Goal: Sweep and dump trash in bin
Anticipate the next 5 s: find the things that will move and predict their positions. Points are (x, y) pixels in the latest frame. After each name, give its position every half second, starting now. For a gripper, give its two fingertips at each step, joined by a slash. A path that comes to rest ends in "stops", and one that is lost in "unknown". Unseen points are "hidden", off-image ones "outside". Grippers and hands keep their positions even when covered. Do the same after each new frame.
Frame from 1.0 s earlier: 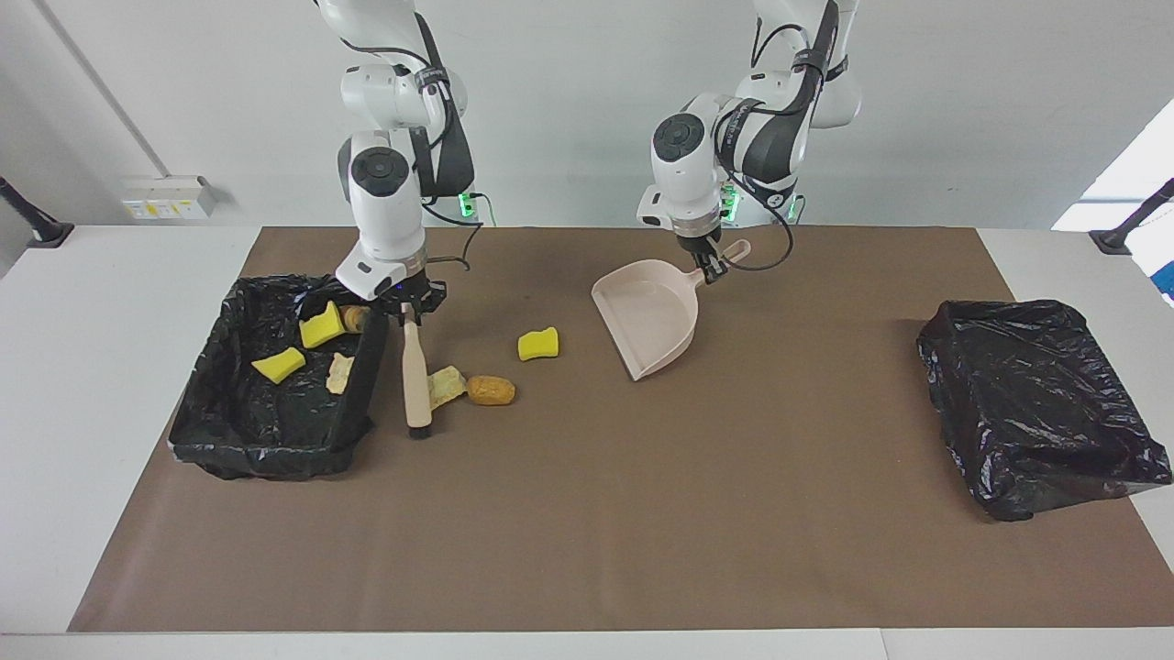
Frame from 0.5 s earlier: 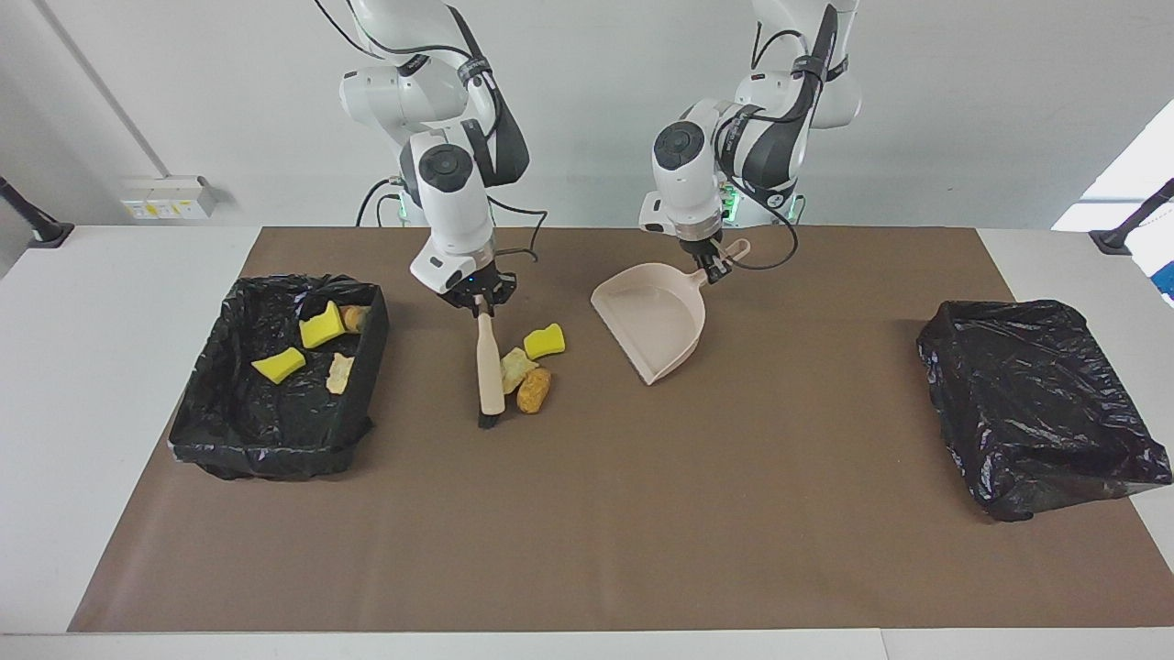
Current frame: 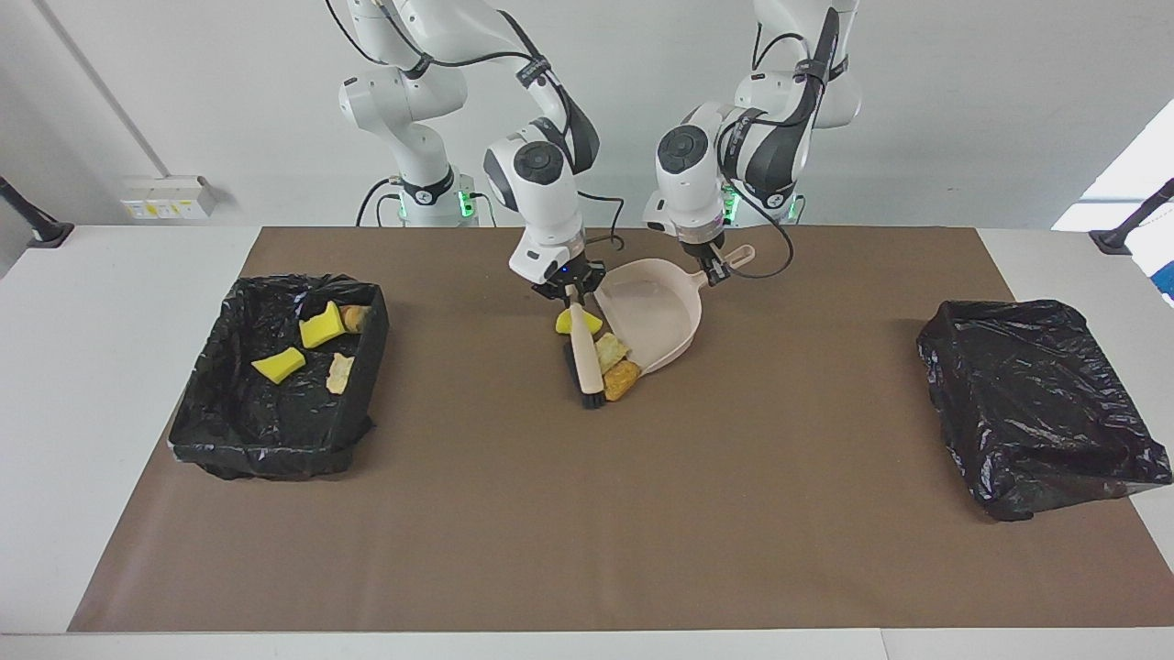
wooden-handled brush: (585, 350) (638, 305) (588, 297) (569, 313) (612, 301) (598, 308) (583, 311) (627, 285) (653, 274) stops
beige dustpan: (657, 312) (658, 312) (658, 313) (658, 313) (659, 313) (667, 313) (737, 315) (883, 320) (1033, 323) (1105, 328) (1117, 329)
yellow sponge piece: (578, 321) (598, 325) (598, 325) (600, 325) (637, 303) (638, 304) (702, 303) (848, 307) (997, 307) (1058, 312) (1045, 321)
pale food scrap: (609, 352) (669, 308) (666, 310) (666, 310) (666, 310) (675, 312) (742, 312) (890, 316) (1046, 317) (1112, 322) (1091, 342)
orange-brown nugget: (622, 379) (679, 332) (681, 332) (681, 332) (681, 332) (686, 335) (754, 337) (914, 344) (1079, 346) (1126, 357) (1067, 364)
robot's left gripper: (708, 272)/(715, 283) (711, 274)/(718, 285) (714, 279)/(721, 290) (714, 279)/(721, 291) (714, 280)/(721, 291) (726, 286)/(731, 298) (799, 290)/(805, 304) (944, 288)/(955, 302) (1127, 280)/(1143, 294) outside outside
robot's right gripper: (565, 306)/(577, 304) (625, 257)/(636, 253) (567, 249)/(579, 245) (549, 269)/(561, 266) (591, 255)/(603, 251) (579, 261)/(591, 257) (569, 265)/(582, 264) (613, 246)/(626, 245) (644, 231)/(655, 230) (647, 236)/(658, 236) (647, 238)/(662, 237)

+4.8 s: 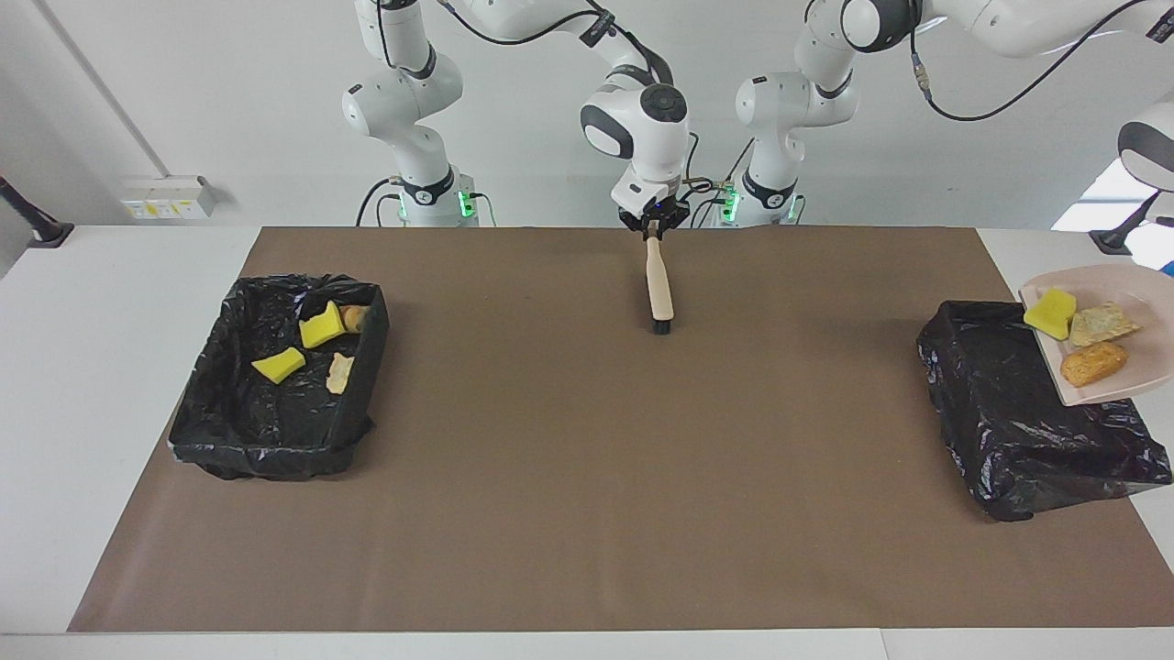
beige dustpan: (1112, 328) (1125, 329) (1127, 339) (1046, 359) (893, 398) (754, 434) (671, 448) (643, 448) stops
yellow sponge piece: (1051, 312) (1036, 335) (1025, 350) hidden (1025, 350) stops
pale food scrap: (1103, 325) (1074, 367) (1052, 398) stops
orange-brown nugget: (1093, 363) (1030, 365) (987, 367) hidden (987, 367) stops
robot's left gripper: outside outside outside (1159, 312)/(1170, 331) (965, 343)/(979, 358) (785, 365)/(802, 373) (678, 379)/(695, 382) (638, 380)/(655, 381) (640, 375)/(683, 377) (751, 362)/(812, 366) (874, 263)/(942, 271)
robot's right gripper: (646, 238)/(659, 238) (641, 236)/(676, 234) (597, 235)/(647, 228) (530, 251)/(584, 237) (475, 270)/(531, 252) (373, 287)/(434, 270) (253, 296)/(319, 292) (244, 255)/(309, 255) (260, 257)/(326, 256) stops

